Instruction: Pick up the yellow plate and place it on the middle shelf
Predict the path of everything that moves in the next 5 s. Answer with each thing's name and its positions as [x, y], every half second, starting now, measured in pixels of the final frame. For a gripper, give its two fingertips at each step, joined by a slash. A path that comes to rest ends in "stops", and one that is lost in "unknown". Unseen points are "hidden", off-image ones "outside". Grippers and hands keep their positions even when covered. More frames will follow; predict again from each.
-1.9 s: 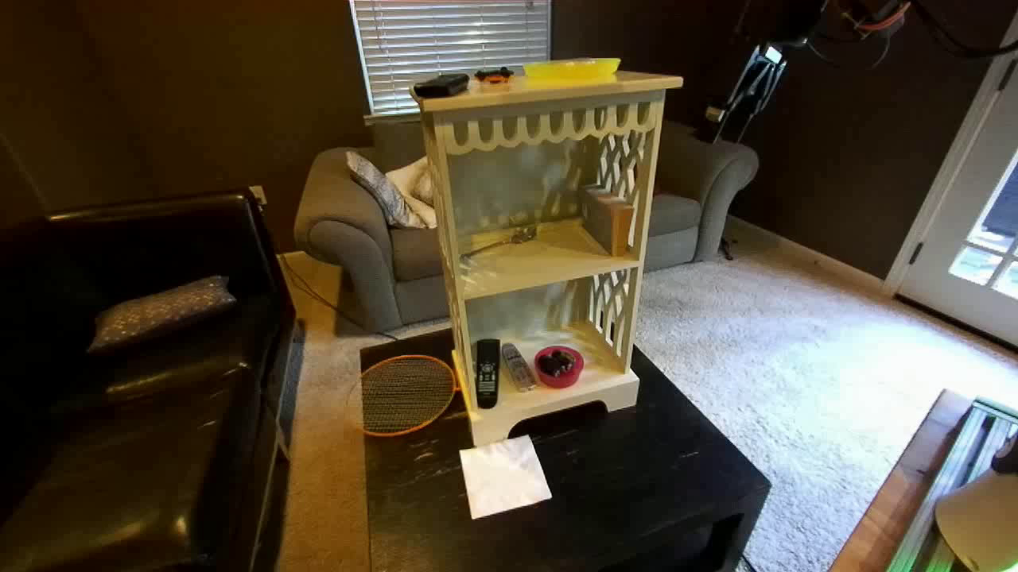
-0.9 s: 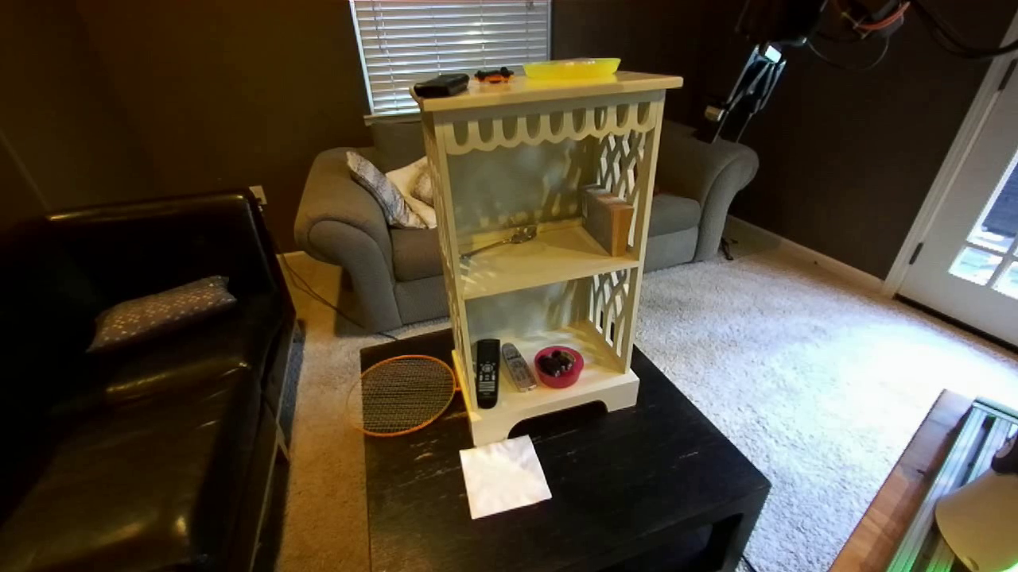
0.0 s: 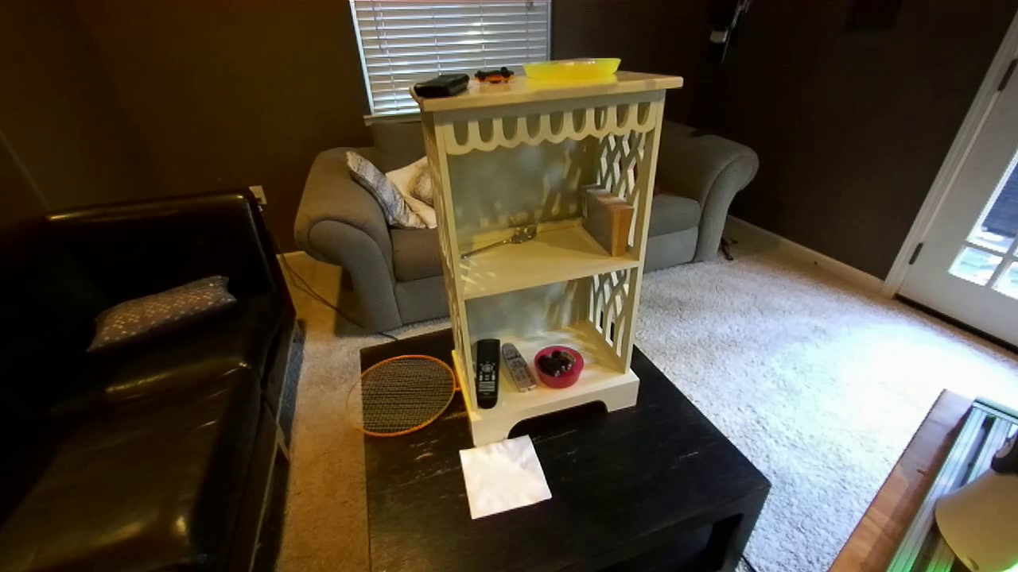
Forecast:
gripper: [728, 43]/[715, 60] [682, 3]/[686, 23] outside/[644, 19] outside/[646, 19] [616, 11]/[630, 34] [583, 27]/[597, 50] [569, 43]/[580, 58] [566, 56]/[572, 66] [565, 68]/[569, 74] [568, 68]/[568, 69] [566, 58]/[566, 59]

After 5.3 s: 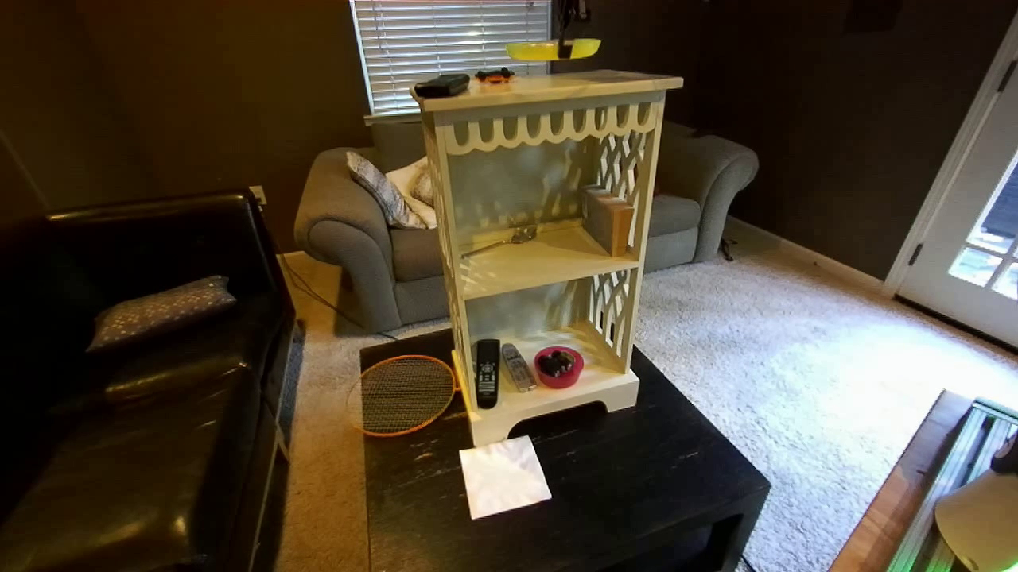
yellow plate: [553, 49] [566, 37] [579, 25] [572, 36] [566, 46] [560, 56] [562, 64] [561, 81] [542, 127] [527, 185] [540, 216]
gripper: [566, 52]/[566, 53] [562, 62]/[563, 63] [578, 36]/[578, 38] [578, 34]/[579, 36] [566, 59]/[566, 61] [566, 67]/[566, 68] [567, 80]/[568, 82] [569, 100]/[569, 102] [561, 163]/[562, 165] [547, 219]/[548, 221] [583, 247]/[583, 249]

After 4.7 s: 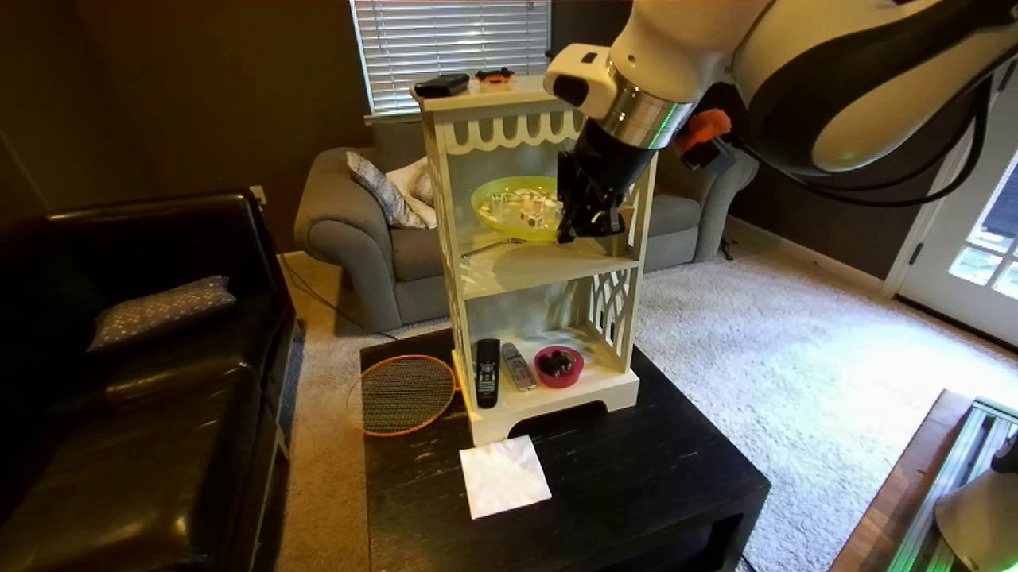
yellow plate: [530, 208] [549, 222] [560, 232] [560, 235] [546, 254] [536, 260] [515, 270] [506, 282] [507, 281] [505, 273] [511, 265]
gripper: [561, 235]/[562, 237] [594, 250]/[595, 252] [595, 251]/[596, 252] [587, 250]/[588, 251] [569, 268]/[569, 269] [557, 276]/[558, 278] [543, 294]/[543, 295] [533, 305]/[534, 306] [525, 305]/[526, 307] [520, 294]/[521, 296] [529, 284]/[529, 285]

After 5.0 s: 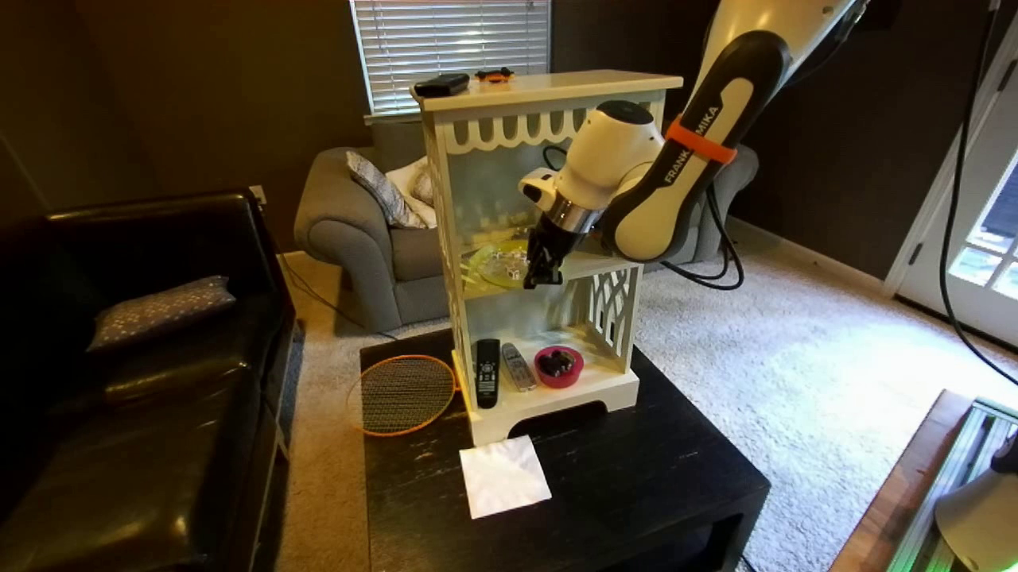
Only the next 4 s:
yellow plate: [511, 265] [526, 255] [534, 252] stops
gripper: [529, 284]/[529, 285] [542, 273]/[542, 274] [546, 267]/[547, 270] [537, 258]/[543, 279] [530, 250]/[542, 284] [516, 271]/[534, 308] [526, 312]/[550, 348] [528, 271]/[530, 303] [565, 203]/[546, 217]

